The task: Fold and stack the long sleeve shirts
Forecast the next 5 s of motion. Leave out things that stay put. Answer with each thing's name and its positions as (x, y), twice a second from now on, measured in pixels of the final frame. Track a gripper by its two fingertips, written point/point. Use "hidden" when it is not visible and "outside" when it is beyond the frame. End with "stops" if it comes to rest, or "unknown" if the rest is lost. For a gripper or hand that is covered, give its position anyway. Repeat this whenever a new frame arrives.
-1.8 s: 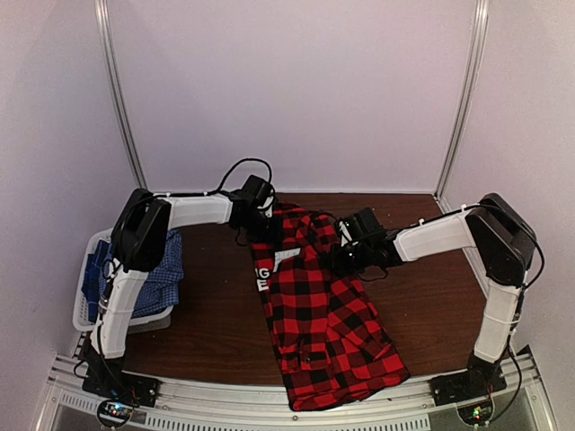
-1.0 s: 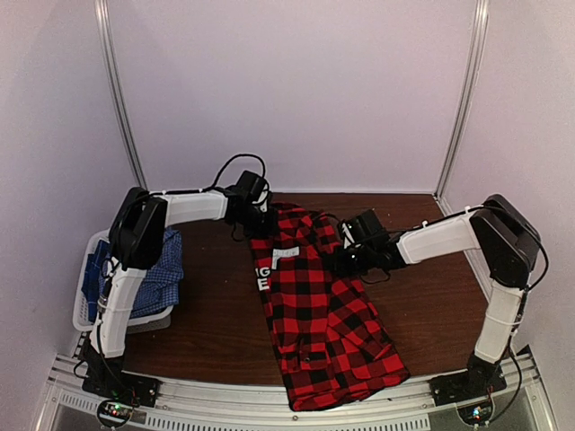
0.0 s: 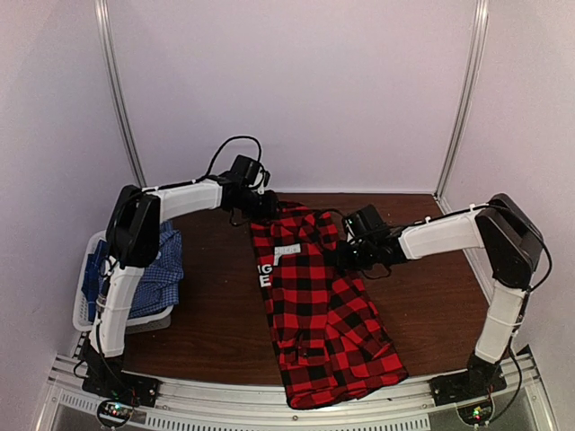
robot's left gripper: (270, 214)/(282, 212) (270, 218)/(275, 217) (261, 240)/(266, 239) (266, 229)/(271, 227) (258, 229)/(263, 228) (260, 224)/(264, 223) (266, 218)/(270, 217) (266, 218)/(270, 216) (258, 211)/(265, 209) (252, 252)/(261, 249) (252, 271)/(262, 268)
robot's right gripper: (332, 259)/(340, 260) (313, 235)/(320, 236) (287, 247)/(291, 247) (297, 239)/(300, 240) (297, 232)/(302, 234) (297, 248)/(301, 249) (302, 249)/(305, 251) (304, 242)/(307, 245) (306, 242)/(309, 245) (321, 221)/(330, 226) (349, 247)/(363, 251)

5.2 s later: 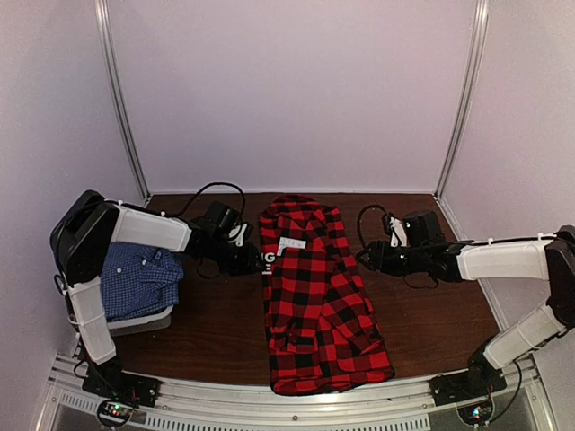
red and black plaid shirt: (318, 301) (318, 301) (310, 291) (307, 287) stops
robot's left gripper: (255, 271)/(266, 268) (262, 266)/(269, 265) (266, 250)/(267, 250) (253, 247)/(262, 245) (252, 296)/(261, 296) (250, 317)/(261, 317) (254, 320)/(261, 320) (263, 324)/(264, 324) (261, 331)/(262, 331) (249, 325)/(261, 325) (245, 331)/(257, 330)
robot's right gripper: (357, 257)/(372, 261) (363, 253)/(378, 257) (362, 254)/(378, 259) (357, 265)/(373, 270) (355, 303)/(371, 306) (351, 322)/(366, 325) (349, 324)/(365, 326) (348, 323)/(365, 325) (348, 327)/(365, 328) (349, 328)/(365, 329) (355, 331)/(368, 331)

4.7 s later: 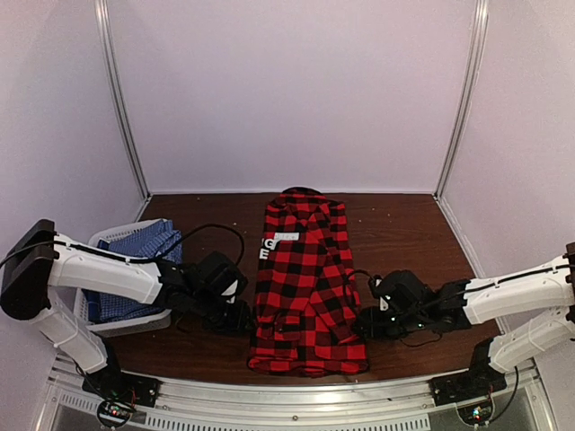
red and black plaid shirt: (307, 287) (307, 287) (307, 287) (307, 287) (307, 287) (308, 279) (306, 254) (305, 246) stops
robot's left gripper: (244, 329)/(255, 329) (244, 333)/(257, 332) (248, 334)/(260, 332) (255, 334)/(263, 333) (262, 330)/(263, 330) (266, 312)/(267, 311) (269, 265)/(269, 265) (267, 260)/(269, 258) (255, 258)/(271, 249) (248, 286)/(262, 280) (257, 291)/(265, 288)
robot's right gripper: (352, 329)/(366, 330) (357, 332)/(369, 333) (357, 332)/(368, 334) (355, 333)/(363, 334) (357, 331)/(357, 331) (355, 303)/(355, 303) (350, 265)/(350, 265) (344, 260)/(346, 261) (342, 252)/(358, 258) (349, 278)/(363, 282) (346, 284)/(355, 286)

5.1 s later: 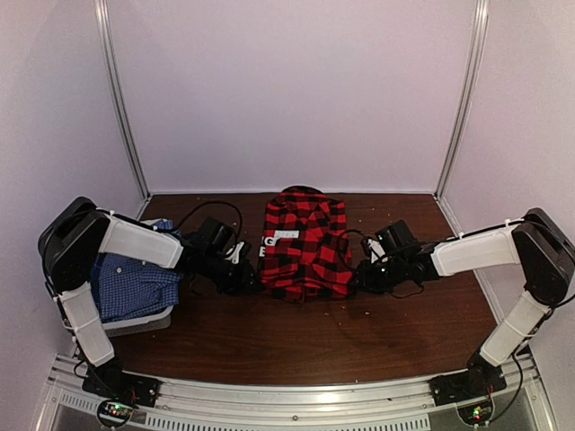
robot's left gripper: (258, 290)/(264, 288) (263, 285)/(263, 285) (273, 247)/(273, 246) (269, 229)/(277, 225) (259, 225)/(270, 219) (277, 236)/(287, 231) (284, 250)/(293, 246) (283, 259)/(292, 256) (285, 262)/(294, 259) (285, 264)/(294, 260) (285, 268)/(294, 265)
robot's right gripper: (347, 285)/(354, 287) (348, 281)/(348, 281) (340, 249)/(340, 249) (339, 218)/(349, 225) (342, 222)/(352, 226) (321, 257)/(328, 259) (316, 251)/(321, 252) (309, 240)/(318, 242) (308, 241)/(315, 243) (299, 231)/(308, 234) (305, 227)/(316, 232)

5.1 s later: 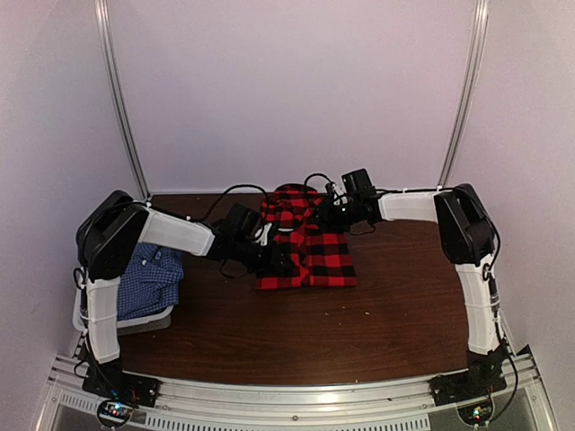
robot's left gripper: (285, 270)/(294, 266) (281, 254)/(290, 250) (263, 246)/(271, 242) (262, 246)/(270, 243) (259, 231)/(268, 228) (288, 243)/(298, 241) (298, 265)/(307, 263) (284, 253)/(294, 250) (258, 276)/(268, 273) (251, 288)/(262, 285) (251, 289)/(261, 286)
robot's right gripper: (308, 220)/(319, 225) (309, 205)/(317, 208) (296, 229)/(303, 231) (299, 237)/(307, 239) (321, 216)/(329, 218) (323, 231)/(330, 234) (327, 224)/(336, 226) (312, 248)/(319, 250) (303, 279)/(310, 279) (318, 262)/(325, 263) (354, 281)/(362, 282)

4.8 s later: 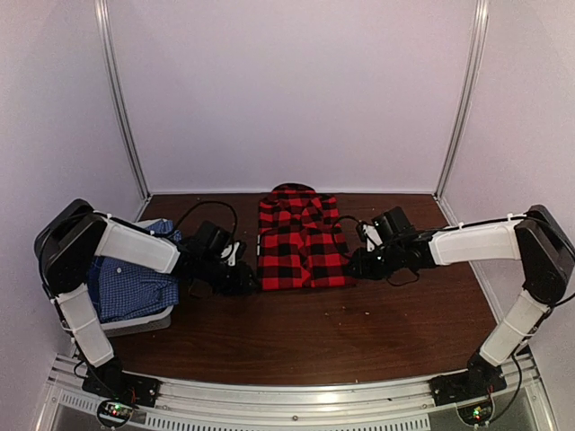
red and black plaid shirt: (303, 239) (303, 239) (303, 239) (303, 239) (304, 247) (306, 264) (309, 281) (308, 263) (306, 248) (309, 270) (311, 276)
robot's left gripper: (250, 289)/(261, 287) (251, 290)/(261, 287) (254, 291)/(264, 288) (259, 289)/(266, 287) (262, 291)/(263, 290) (262, 304)/(263, 303) (258, 330)/(259, 330) (260, 274)/(261, 274) (271, 225)/(272, 225) (265, 253)/(265, 253) (262, 254)/(262, 253)
robot's right gripper: (344, 271)/(352, 272) (354, 280)/(361, 281) (352, 283)/(359, 284) (351, 281)/(357, 282) (353, 282)/(353, 282) (359, 292)/(359, 292) (364, 314)/(364, 314) (355, 265)/(355, 265) (345, 226)/(345, 226) (338, 246)/(338, 246) (345, 234)/(345, 234)

